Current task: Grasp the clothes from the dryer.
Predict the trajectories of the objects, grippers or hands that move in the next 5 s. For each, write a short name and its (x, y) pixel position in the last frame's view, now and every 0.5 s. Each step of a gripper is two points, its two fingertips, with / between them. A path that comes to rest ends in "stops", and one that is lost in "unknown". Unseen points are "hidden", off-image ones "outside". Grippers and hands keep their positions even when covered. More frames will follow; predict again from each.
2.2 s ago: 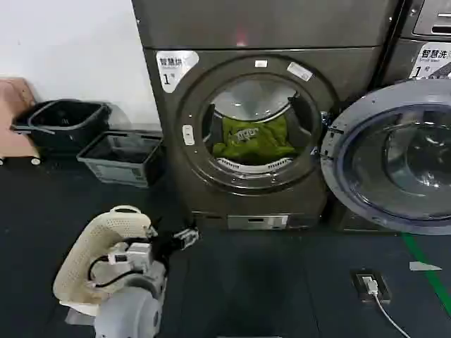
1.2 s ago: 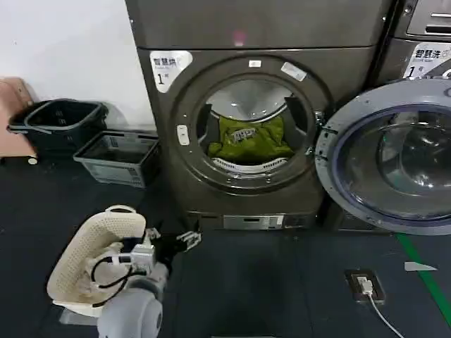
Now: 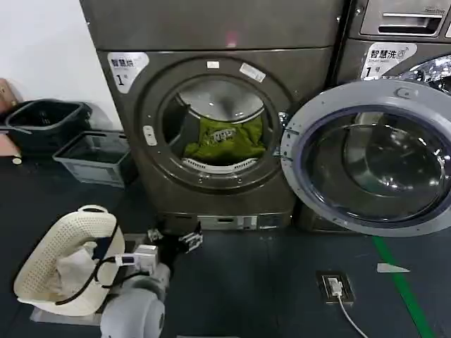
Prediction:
green printed shirt: (226, 143) (218, 143) (209, 143) (205, 144) (203, 148) (200, 153) (199, 160) (198, 168) (195, 177) (192, 190) (188, 202)

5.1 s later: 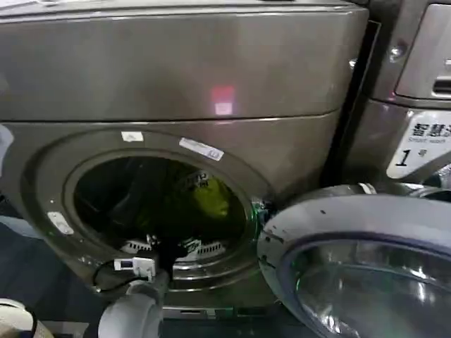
green printed shirt: (187, 204) (184, 217) (182, 218) (182, 218) (182, 218) (182, 218) (182, 218) (183, 218) (184, 218) stops
robot's left gripper: (171, 225)/(198, 228) (170, 223)/(196, 225) (175, 204)/(199, 205) (185, 183)/(205, 184) (199, 165)/(214, 178) (201, 185)/(202, 205) (201, 195)/(202, 215) (202, 208)/(203, 227) (205, 224)/(206, 227) (208, 230)/(208, 230) (211, 229)/(211, 229)

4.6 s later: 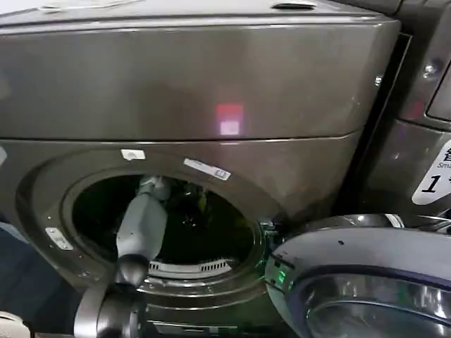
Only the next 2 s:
green printed shirt: (187, 218) (188, 215) (189, 213) (191, 210) (192, 208)
robot's left gripper: (209, 230)/(209, 230) (211, 229)/(211, 229) (218, 193)/(218, 193) (206, 146)/(206, 146) (196, 143)/(196, 143)

